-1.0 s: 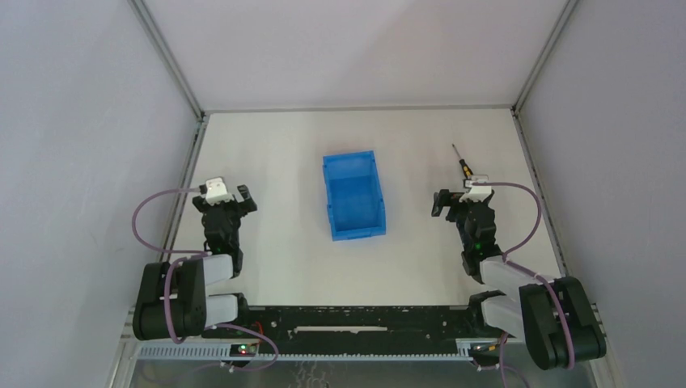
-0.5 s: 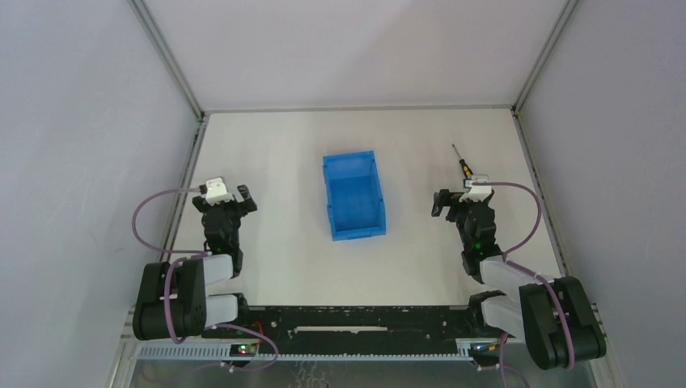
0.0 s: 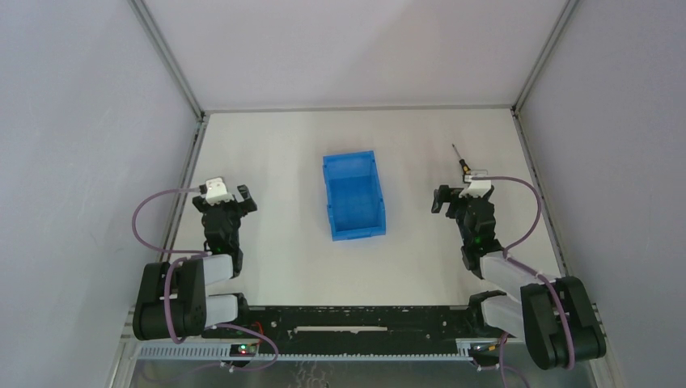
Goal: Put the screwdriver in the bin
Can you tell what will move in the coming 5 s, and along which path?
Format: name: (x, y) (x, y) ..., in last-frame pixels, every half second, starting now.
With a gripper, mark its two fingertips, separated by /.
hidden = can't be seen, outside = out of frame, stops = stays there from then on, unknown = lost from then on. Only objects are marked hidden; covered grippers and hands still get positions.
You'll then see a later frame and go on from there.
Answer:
screwdriver with black and yellow handle: (463, 163) hidden (463, 163) (463, 163) (463, 163) (463, 163) (463, 163) (463, 160) (466, 152) (473, 121) (458, 110)
right gripper: (435, 211)/(474, 211) (442, 174)/(487, 174) (462, 140)/(512, 140) (463, 124)/(512, 126) (454, 131)/(496, 135) (452, 157)/(487, 160) (453, 172)/(478, 171) (458, 170)/(472, 168) (463, 163)/(474, 162) (468, 133)/(479, 132) (454, 125)/(466, 124)

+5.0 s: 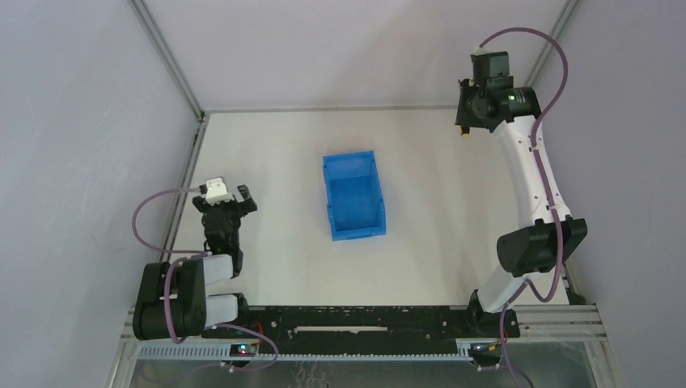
screwdriver with black and yellow handle: (462, 109) (386, 123) (353, 145) (356, 187) (353, 195) (352, 203) stops
right gripper: (458, 124)/(469, 123) (385, 139)/(398, 136) (353, 163)/(366, 158) (355, 200)/(367, 195) (351, 208)/(363, 204) (349, 214)/(361, 211) (338, 211)/(367, 208) (332, 187)/(370, 185) (334, 159)/(376, 155) (365, 145)/(409, 143) (429, 137)/(472, 138)

